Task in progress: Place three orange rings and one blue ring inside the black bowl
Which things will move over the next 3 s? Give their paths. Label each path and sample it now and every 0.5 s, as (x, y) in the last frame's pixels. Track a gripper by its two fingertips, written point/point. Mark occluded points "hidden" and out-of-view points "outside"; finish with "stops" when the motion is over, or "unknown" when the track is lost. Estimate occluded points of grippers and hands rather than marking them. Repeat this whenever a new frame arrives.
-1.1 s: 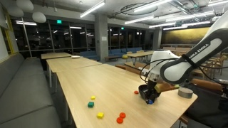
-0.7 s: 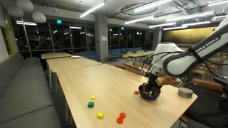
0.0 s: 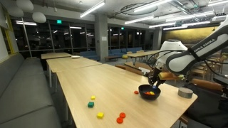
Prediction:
blue ring: (154, 87) (150, 89) (146, 92) stops
gripper: (156, 87)/(151, 88) (155, 86)/(150, 86) (156, 87)/(147, 87) (160, 86)/(150, 87) (174, 84)/(162, 86) (189, 81)/(181, 86) (193, 81)/(187, 86)

